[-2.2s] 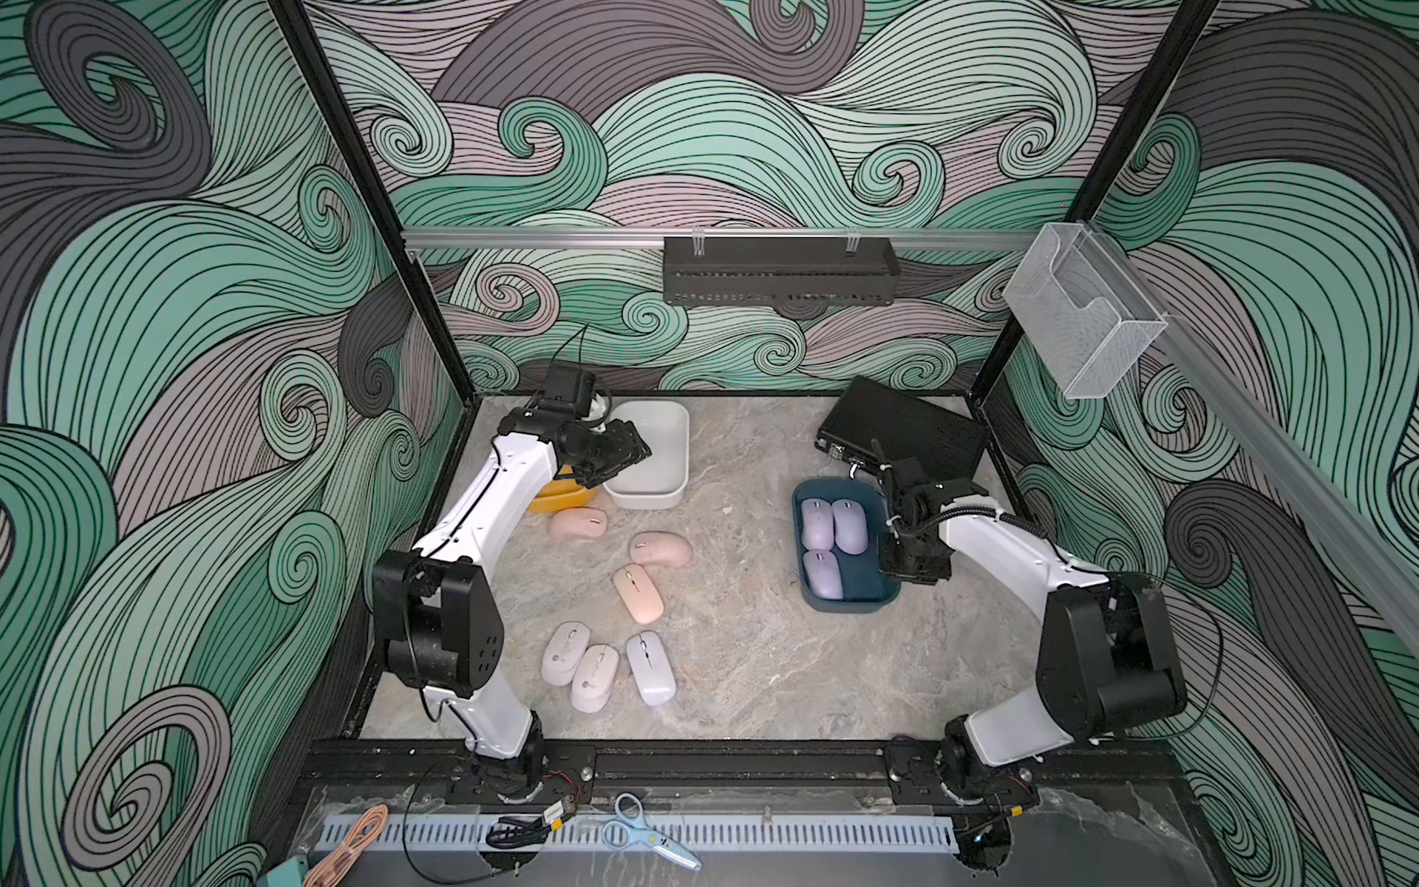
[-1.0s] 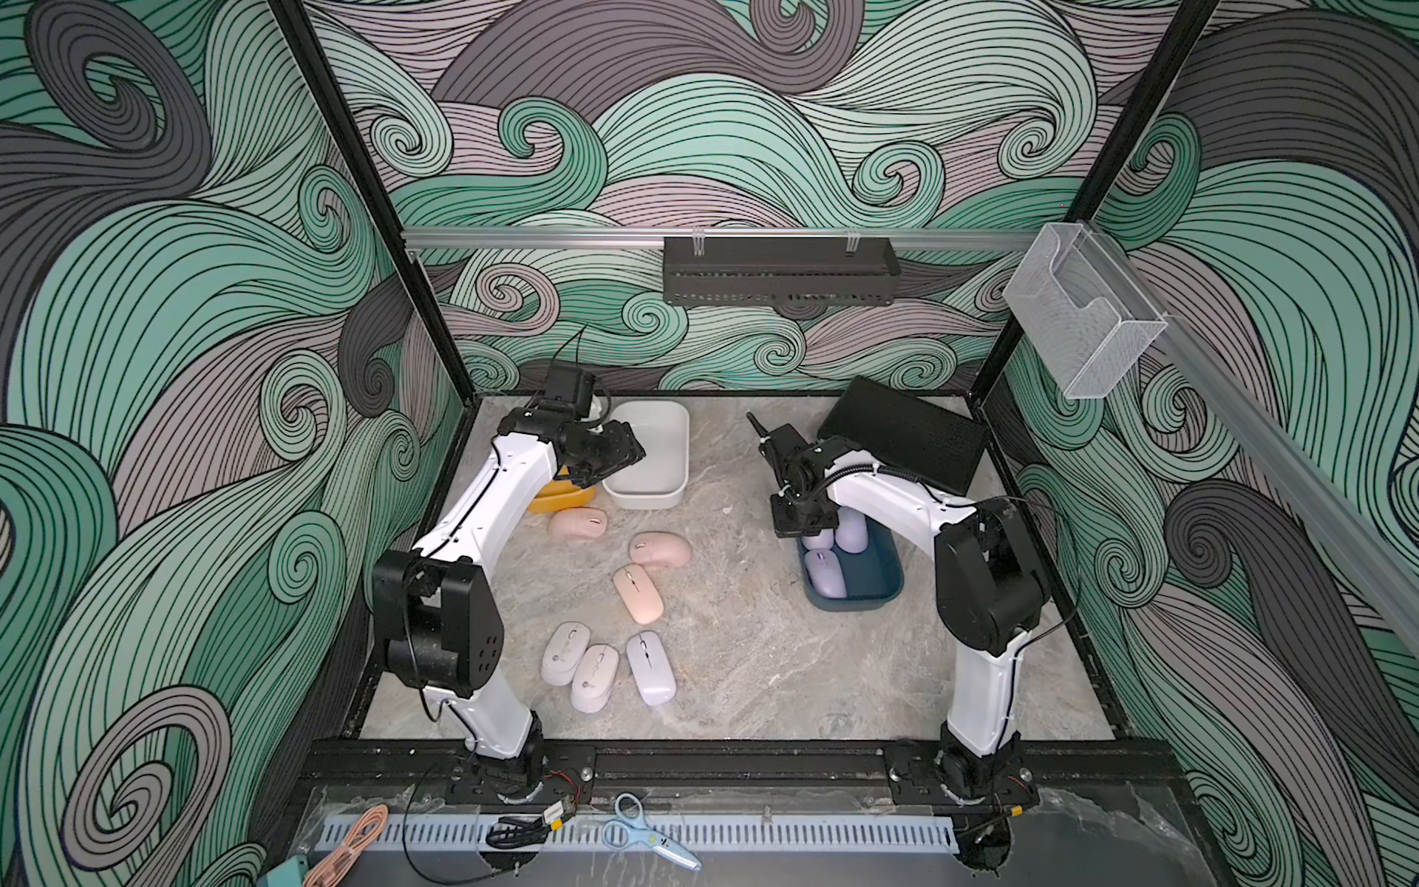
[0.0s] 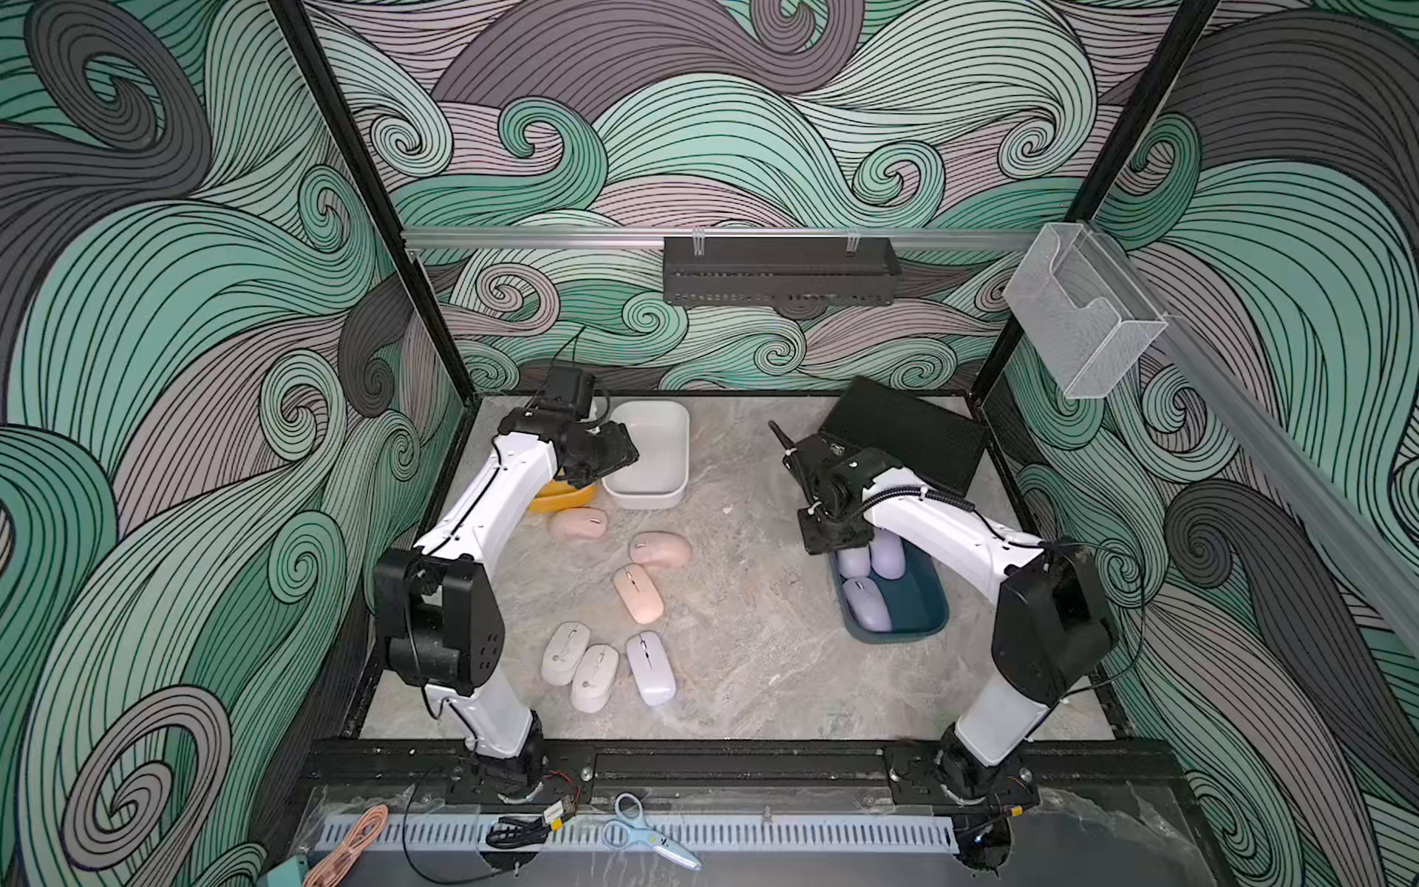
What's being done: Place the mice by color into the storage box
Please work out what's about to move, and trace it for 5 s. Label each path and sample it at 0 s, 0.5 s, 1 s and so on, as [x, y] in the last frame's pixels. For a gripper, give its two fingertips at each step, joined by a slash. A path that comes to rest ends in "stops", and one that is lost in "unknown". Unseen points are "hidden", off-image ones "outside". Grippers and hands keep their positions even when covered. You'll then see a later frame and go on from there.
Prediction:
white storage box: [645, 452] [645, 452] [645, 452] [646, 452] [667, 450] [729, 515] [754, 562] [757, 568] stops
robot's left gripper: [603, 471]/[636, 454] [529, 472]/[560, 445] [533, 471]/[560, 442] [541, 472]/[567, 443] [548, 469]/[572, 440] [610, 474]/[635, 449] [645, 484]/[674, 464] [608, 474]/[638, 453] [558, 469]/[585, 443] stops
robot's right gripper: [814, 544]/[841, 540] [699, 492]/[727, 491] [673, 494]/[700, 493] [680, 477]/[688, 477] [711, 466]/[714, 466] [791, 542]/[795, 542] [805, 597]/[819, 598] [755, 552]/[787, 542] [667, 557]/[696, 524] [650, 560]/[674, 528] [652, 545]/[675, 522]

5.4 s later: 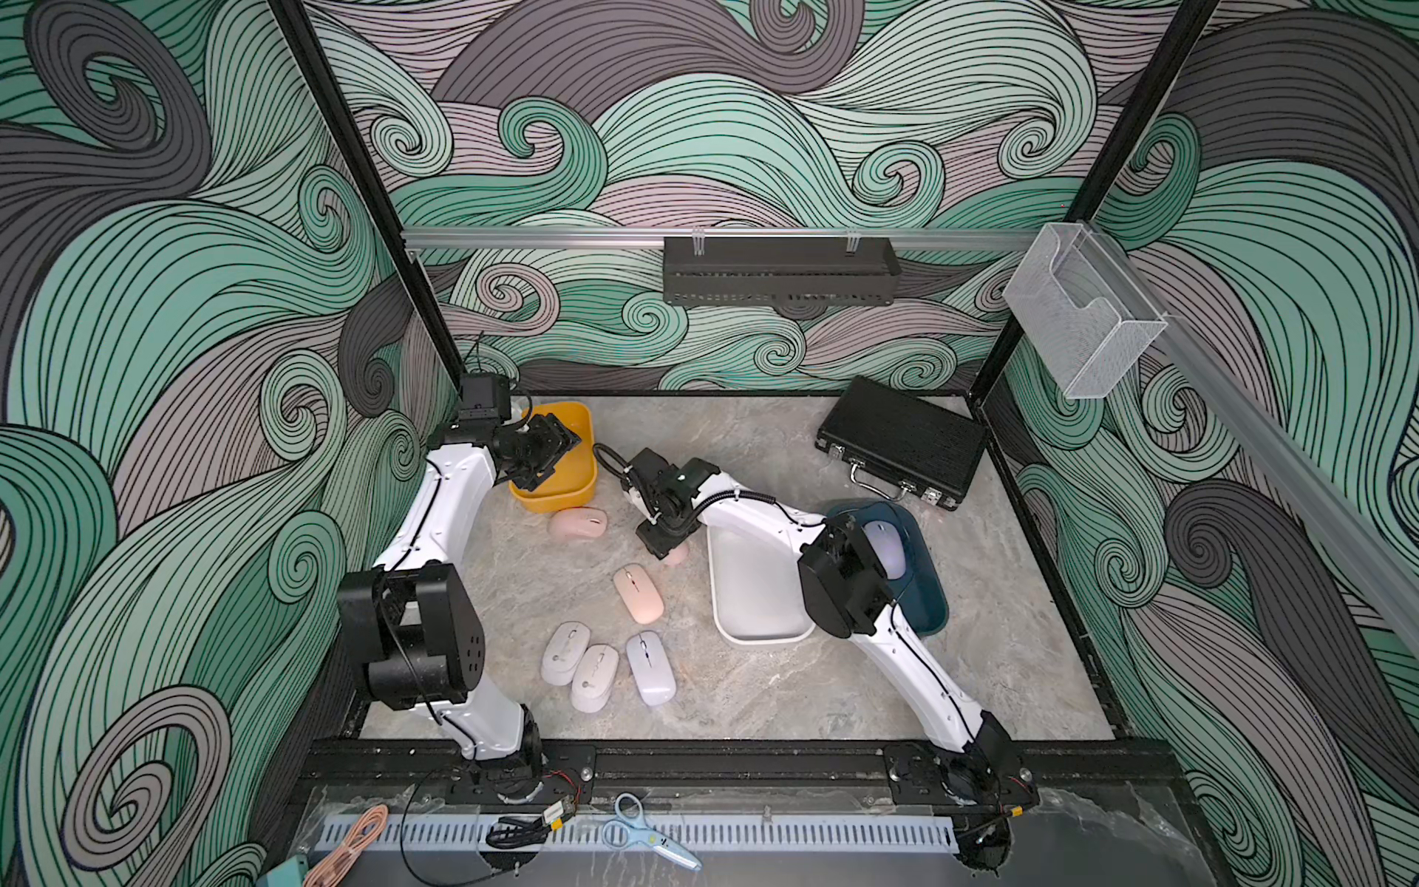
pink mouse: [667, 546] [667, 532] [725, 508] [758, 548] [746, 557] [739, 560] [736, 559] hidden hidden hidden hidden
robot's left gripper: [554, 467]/[578, 440] [551, 467]/[575, 439] [560, 460]/[582, 432] [578, 460]/[601, 433] [587, 467]/[610, 440] [592, 468]/[615, 441] [596, 469]/[619, 443] [598, 469]/[622, 444] [598, 469]/[623, 444] [597, 470]/[622, 445] [563, 476]/[590, 450]
robot's right gripper: [653, 549]/[673, 531] [651, 532]/[674, 516] [707, 504]/[736, 494] [739, 544]/[769, 538] [726, 560]/[754, 556] [722, 558]/[750, 555] [719, 557]/[751, 553] [733, 544]/[748, 542] [755, 577]/[762, 575] [751, 579]/[760, 577] [676, 546]/[712, 530]

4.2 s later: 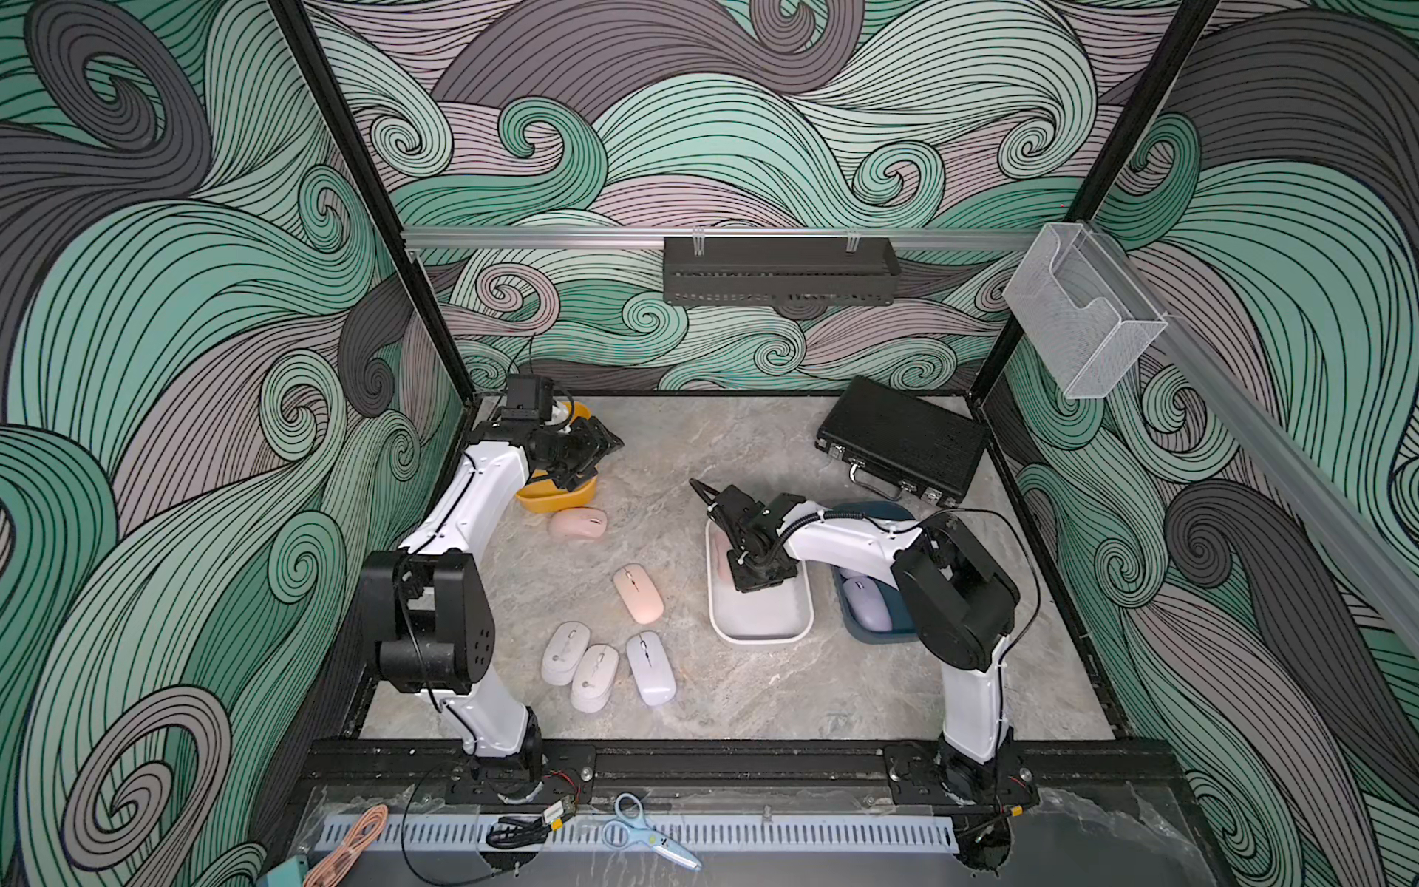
peach-pink mouse: [639, 592] [639, 592] [639, 592] [639, 593] [641, 594] [642, 590] [662, 574] [714, 567] [767, 561] stops
robot's left gripper: [598, 469]/[623, 444] [592, 473]/[618, 448] [534, 478]/[559, 450] [525, 479]/[550, 450] [531, 477]/[554, 447] [535, 474]/[557, 445] [539, 472]/[561, 443] [597, 473]/[622, 447] stops
robot's right gripper: [753, 581]/[761, 579] [748, 565]/[766, 561] [631, 576]/[672, 549] [620, 602]/[659, 573] [625, 603]/[652, 583] [628, 601]/[654, 582] [643, 551]/[672, 536] [755, 549]/[786, 544] stops

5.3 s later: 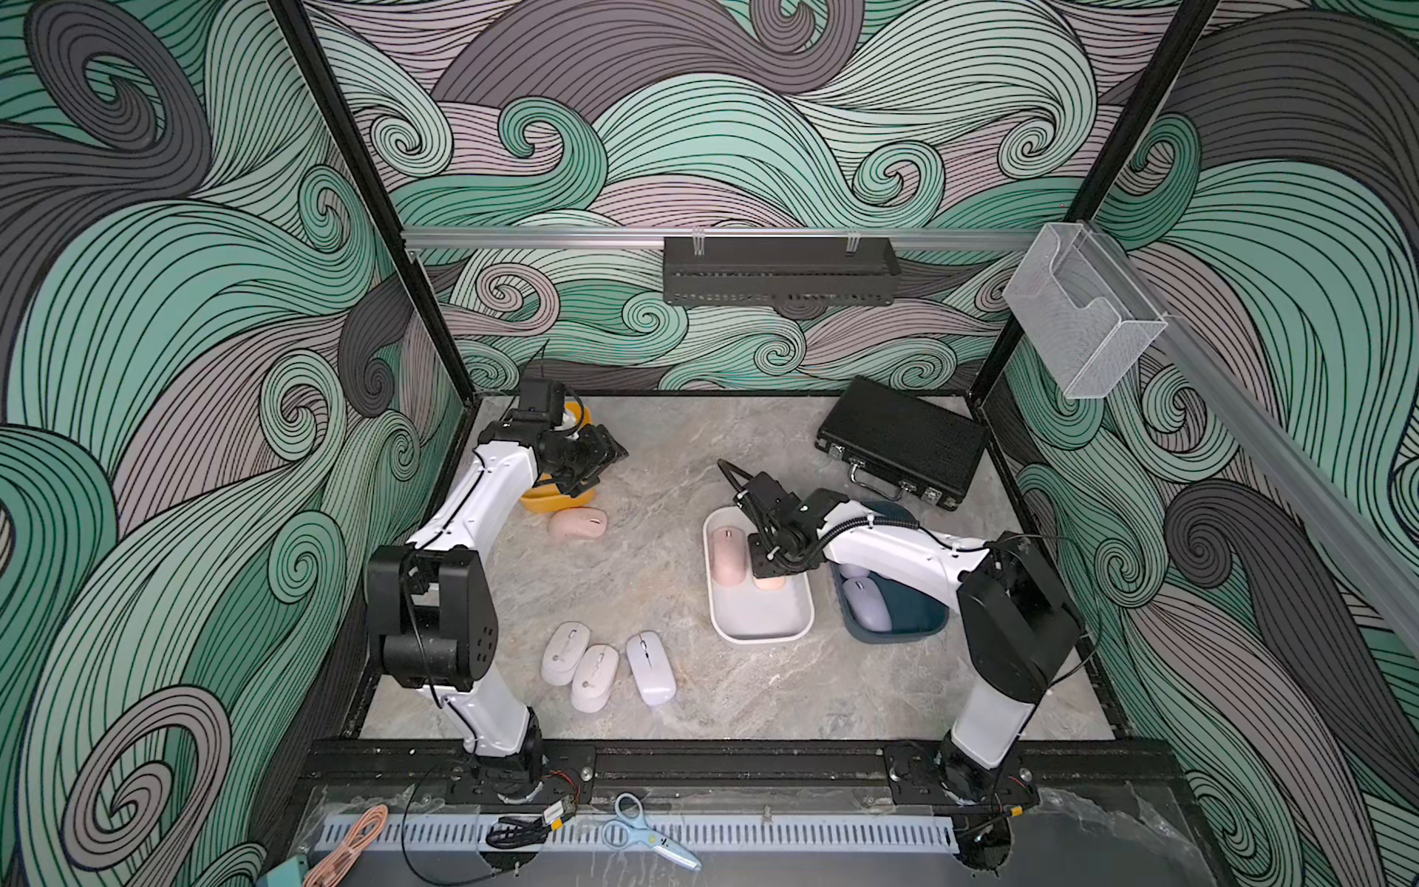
yellow storage box: [554, 455] [554, 455] [554, 455] [552, 453] [570, 454] [607, 463] [634, 457] [641, 445] stops
pink mouse: [576, 523] [576, 523] [576, 523] [576, 523] [588, 525] [614, 538] [629, 547] [630, 548] [630, 548] [631, 550] [642, 569]
robot's left gripper: [601, 478]/[627, 454] [554, 483]/[581, 458] [544, 491]/[571, 466] [545, 524]/[570, 495] [556, 513]/[579, 488] [594, 519]/[621, 499] [606, 511]/[636, 493] [616, 493]/[640, 478] [610, 508]/[643, 490] [617, 530]/[649, 512] [627, 561]/[658, 543]
robot's right gripper: [770, 564]/[773, 564] [772, 595]/[775, 594] [760, 588]/[773, 585] [746, 552]/[783, 540] [757, 547]/[797, 533] [764, 545]/[806, 531] [770, 539]/[815, 524] [780, 539]/[825, 525] stops

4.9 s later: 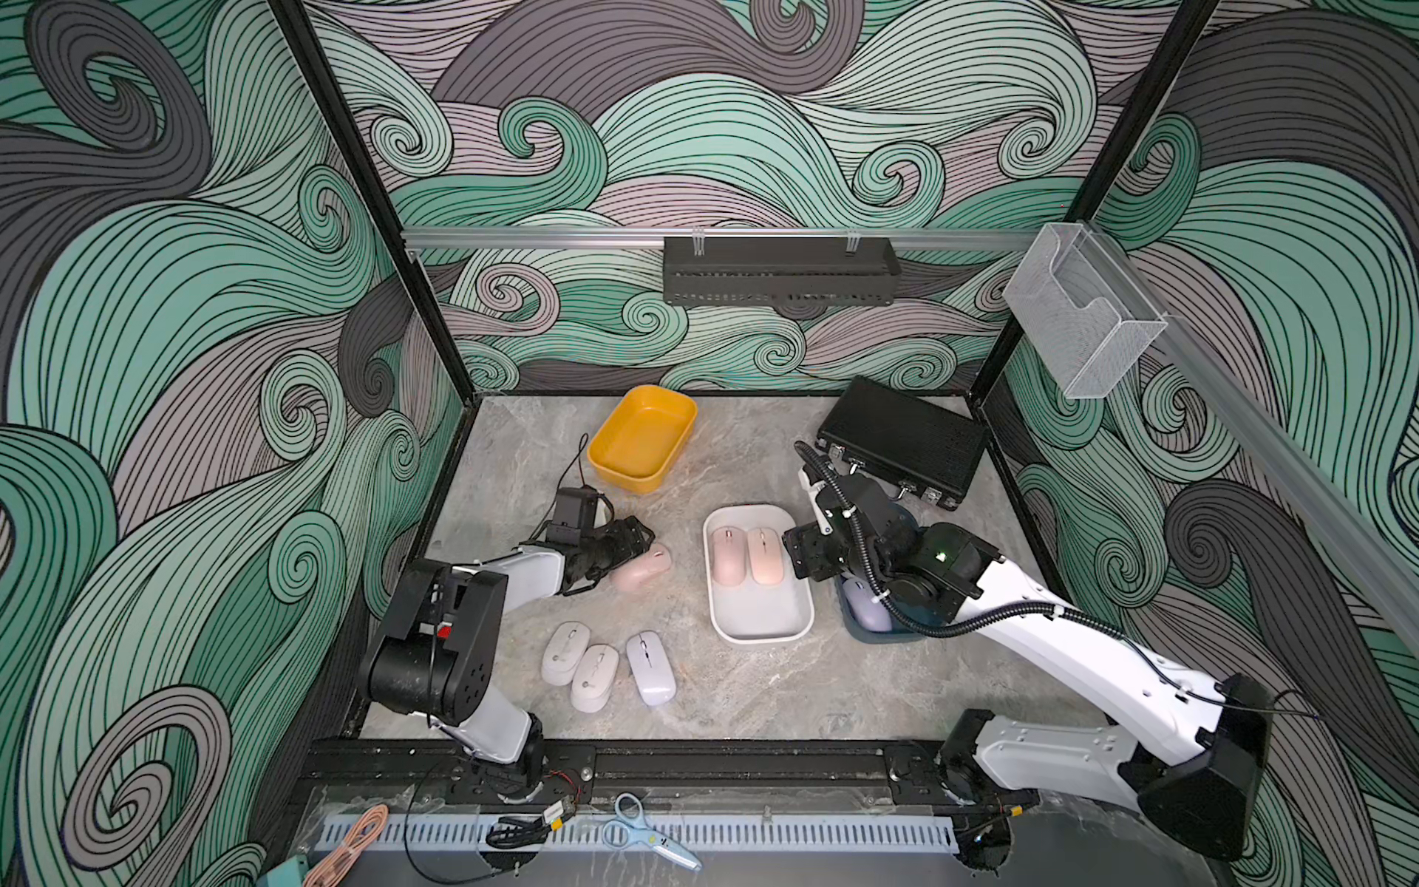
pink mouse: [641, 568] [652, 577] [651, 582] [650, 583] [648, 585] [683, 555] [731, 567] [741, 588] [735, 599] [728, 608] [726, 609]
robot's left gripper: [623, 556]/[654, 538] [619, 561]/[656, 545] [618, 566]/[661, 570] [636, 574]/[675, 580] [637, 585]/[666, 588] [654, 546]/[685, 546] [728, 562]/[759, 563] [725, 584]/[756, 584] [715, 594]/[746, 596] [711, 609]/[740, 611] [709, 616]/[742, 618]
robot's right gripper: [784, 540]/[831, 523] [777, 539]/[823, 522] [776, 532]/[829, 512] [786, 535]/[838, 519] [788, 533]/[839, 517] [805, 521]/[859, 512] [836, 516]/[891, 516] stops

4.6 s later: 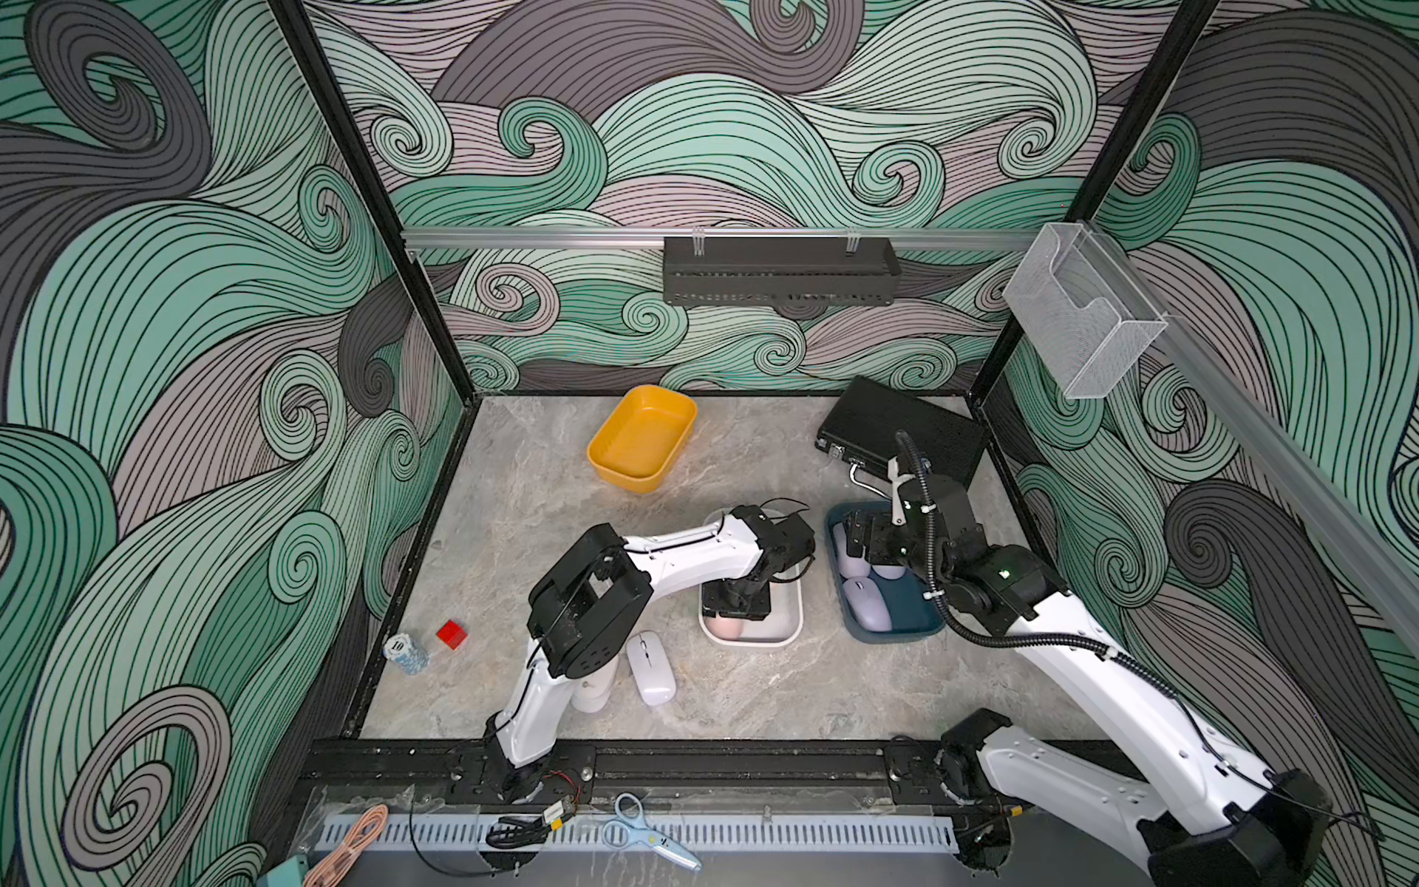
white storage box: [749, 577] [749, 577] [749, 577] [749, 577] [749, 577] [748, 571] [745, 547] [745, 509] [745, 497] stops
pink mouse: hidden hidden [727, 552] [727, 552] [727, 552] [726, 547] [721, 527] [721, 489] stops
peach-pink mouse: hidden hidden [763, 559] [763, 559] [763, 559] [761, 553] [756, 529] [754, 492] stops
pink mouse: [727, 610] [726, 609] [725, 608] [725, 608] [725, 608] [726, 602] [729, 579] [727, 536] [725, 523] stops
robot's left gripper: [711, 612]/[740, 614] [708, 617]/[743, 619] [717, 580]/[755, 584] [611, 462]/[651, 452] [611, 475]/[647, 465] [620, 476]/[655, 465] [620, 477]/[655, 465] [618, 477]/[652, 465] [612, 477]/[646, 465] [580, 474]/[612, 467] [583, 442]/[613, 440]
robot's right gripper: [845, 520]/[899, 523] [844, 520]/[898, 523] [842, 524]/[888, 525] [811, 554]/[828, 551] [790, 571]/[807, 569] [795, 570]/[799, 570] [786, 532]/[788, 532] [784, 496]/[787, 496] [777, 486]/[793, 486] [786, 484]/[818, 484] [808, 511]/[847, 510]

